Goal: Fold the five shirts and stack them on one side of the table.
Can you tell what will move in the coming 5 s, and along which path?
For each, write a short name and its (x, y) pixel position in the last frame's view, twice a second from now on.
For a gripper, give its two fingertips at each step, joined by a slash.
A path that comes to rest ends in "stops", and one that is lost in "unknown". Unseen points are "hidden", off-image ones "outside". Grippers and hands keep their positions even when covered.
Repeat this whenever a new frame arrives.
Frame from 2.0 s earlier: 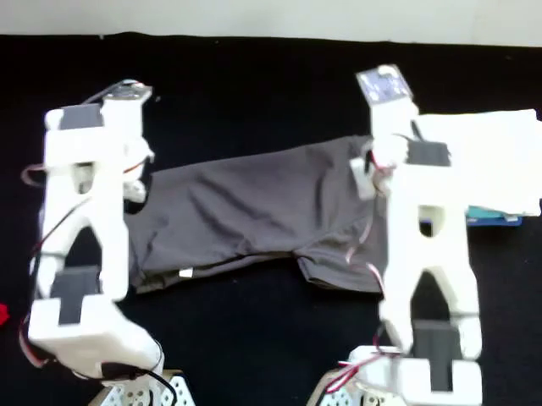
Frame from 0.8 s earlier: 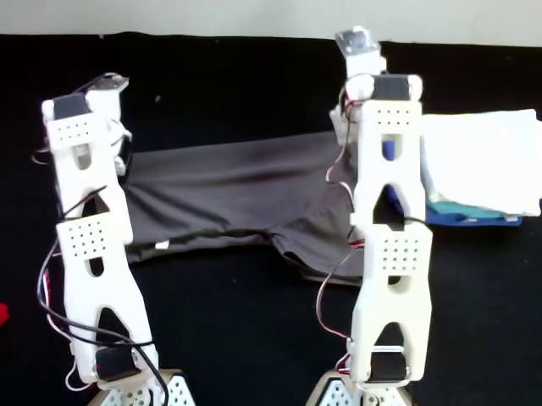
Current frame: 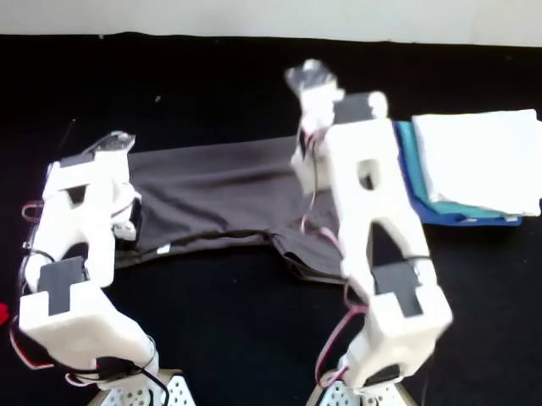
gray shirt: (251, 200) (251, 200) (249, 200) (249, 200) (249, 200) (250, 202) (240, 193) (237, 189) stops
left gripper: (126, 242)/(133, 242) (123, 242)/(130, 242) (116, 239)/(123, 239) (118, 243)/(124, 243) (118, 243)/(124, 243) (118, 243)/(124, 243) (118, 243)/(124, 243) (118, 243)/(124, 243) (117, 238)/(123, 238) (117, 231)/(124, 231) (124, 230)/(133, 230)
right gripper: (309, 186)/(316, 184) (290, 254)/(297, 250) (286, 253)/(293, 249) (312, 292)/(329, 276) (322, 281)/(331, 271) (326, 269)/(331, 264) (336, 211)/(341, 206) (327, 173)/(333, 168) (330, 154)/(342, 148) (334, 146)/(350, 140) (339, 162)/(354, 156)

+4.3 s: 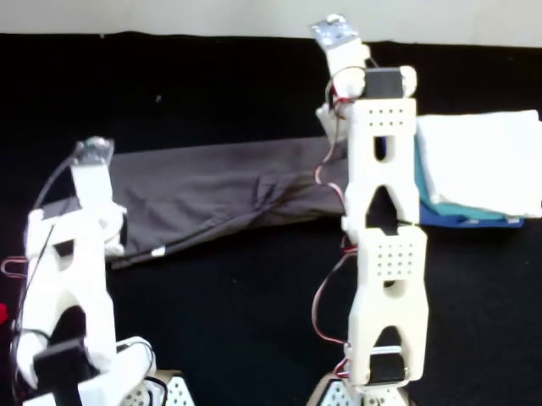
gray shirt: (237, 189) (238, 188) (238, 188) (228, 191) (188, 202) (180, 205) (212, 197) (231, 191) (234, 192) stops
left gripper: (114, 232)/(121, 232) (121, 230)/(130, 230) (129, 229)/(139, 229) (120, 224)/(130, 224) (66, 213)/(74, 211) (93, 196)/(100, 195) (204, 178)/(211, 180) (262, 171)/(276, 177) (259, 164)/(281, 171) (229, 156)/(241, 160) (224, 193)/(231, 196)
right gripper: (332, 141)/(349, 134) (337, 157)/(353, 151) (343, 172)/(357, 167) (346, 192)/(360, 188) (345, 225)/(358, 221) (349, 252)/(363, 249) (354, 269)/(367, 268) (351, 277)/(365, 275) stops

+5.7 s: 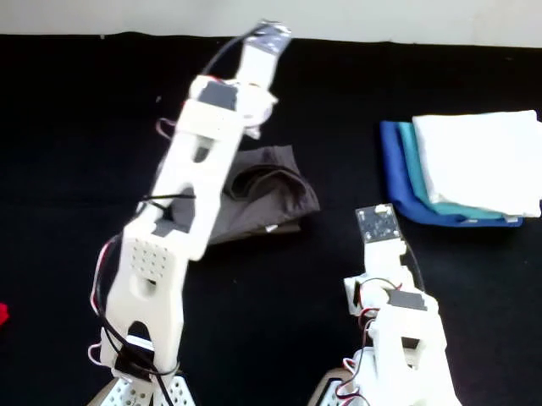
left gripper: (242, 140)/(249, 143) (211, 175)/(218, 178) (228, 171)/(235, 174) (245, 168)/(252, 170) (260, 166)/(267, 169) (260, 177)/(267, 179) (221, 201)/(228, 203) (192, 200)/(199, 202) (176, 208)/(183, 209) (159, 241)/(166, 242) (157, 250)/(163, 251)
right gripper: (351, 277)/(365, 275) (351, 277)/(365, 275) (351, 277)/(365, 275) (351, 277)/(365, 275) (351, 277)/(365, 275) (351, 277)/(365, 275) (351, 277)/(365, 275) (351, 277)/(365, 275) (351, 277)/(365, 275) (351, 273)/(367, 272) (349, 230)/(376, 227)

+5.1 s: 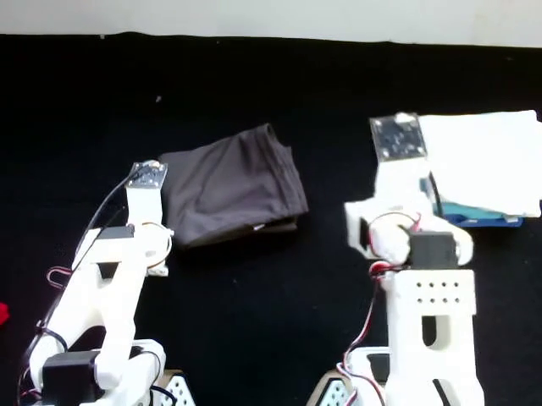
gray shirt: (232, 188) (232, 188) (232, 188) (230, 188) (229, 186) (310, 163) (391, 140) (432, 170) (432, 153) (460, 122) (470, 155)
left gripper: (157, 250)/(163, 251) (157, 250)/(163, 251) (157, 250)/(163, 251) (157, 250)/(163, 251) (156, 250)/(163, 251) (150, 249)/(157, 249) (144, 248)/(151, 246) stops
right gripper: (348, 219)/(378, 217) (286, 180)/(316, 179) (252, 177)/(280, 176) (239, 192)/(262, 190) (259, 187)/(267, 186) (326, 162)/(333, 162) (392, 138)/(400, 138) (462, 173)/(469, 173) (455, 155)/(462, 153) (479, 134)/(487, 134) (501, 164)/(509, 162)

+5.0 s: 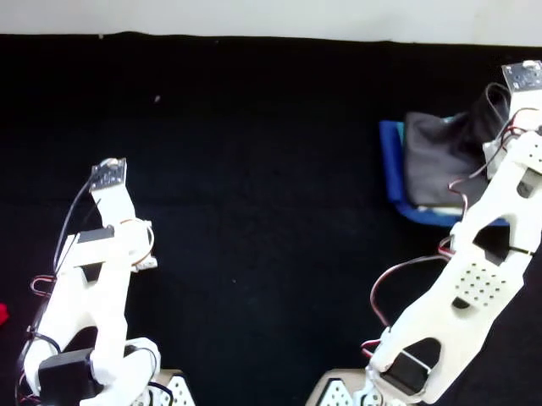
right gripper: (501, 164)/(509, 162) (517, 151)/(537, 150) (523, 151)/(538, 152) (530, 152)/(540, 153) (517, 132)/(540, 136) (459, 141)/(492, 149) (346, 241)/(375, 239) (338, 283)/(363, 280) stops

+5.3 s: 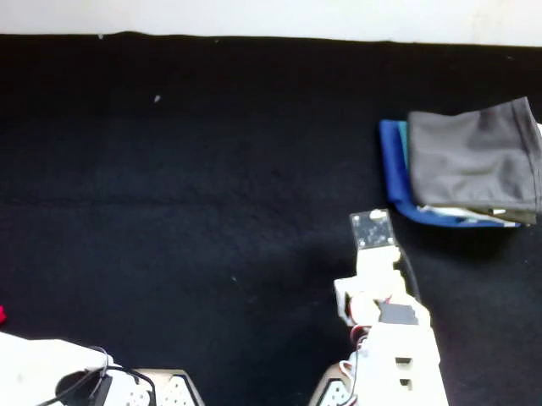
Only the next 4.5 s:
red shirt: (3, 314) hidden (17, 255) (47, 208) (196, 173) (174, 209) (167, 215) stops
left gripper: outside outside outside (105, 141)/(113, 140) (159, 101)/(169, 104) (132, 130)/(140, 130) (66, 141)/(88, 134) (121, 160)/(155, 156) (195, 230)/(228, 245) (207, 239)/(237, 255)

